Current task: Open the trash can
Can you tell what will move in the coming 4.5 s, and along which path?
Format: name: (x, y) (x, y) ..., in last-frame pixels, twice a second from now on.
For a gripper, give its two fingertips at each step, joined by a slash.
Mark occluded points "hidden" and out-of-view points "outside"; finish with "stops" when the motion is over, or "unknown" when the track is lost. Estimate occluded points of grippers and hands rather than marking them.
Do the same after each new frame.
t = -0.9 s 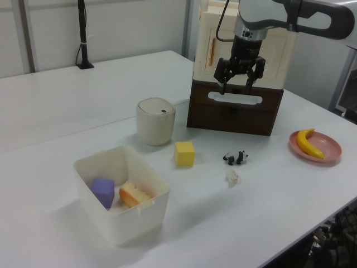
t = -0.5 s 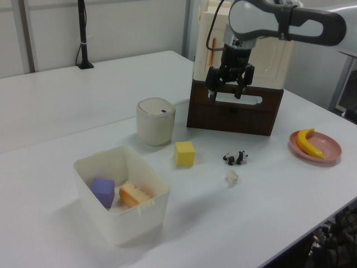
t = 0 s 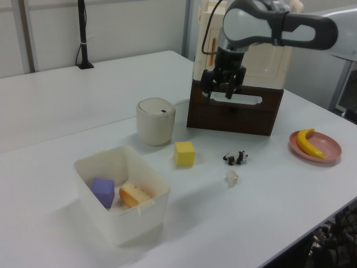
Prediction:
small white lidded trash can: (156, 121) (156, 121) (156, 121) (156, 121) (156, 121) (156, 121) (156, 120) (155, 114) stops
gripper: (227, 97)/(206, 102) (200, 101)/(194, 103) (182, 98)/(182, 98) (168, 102)/(168, 102) (164, 102)/(164, 102) (164, 109)/(164, 109) (163, 91)/(163, 91) (204, 79)/(188, 83) (244, 88)/(223, 92) (246, 91)/(224, 95)

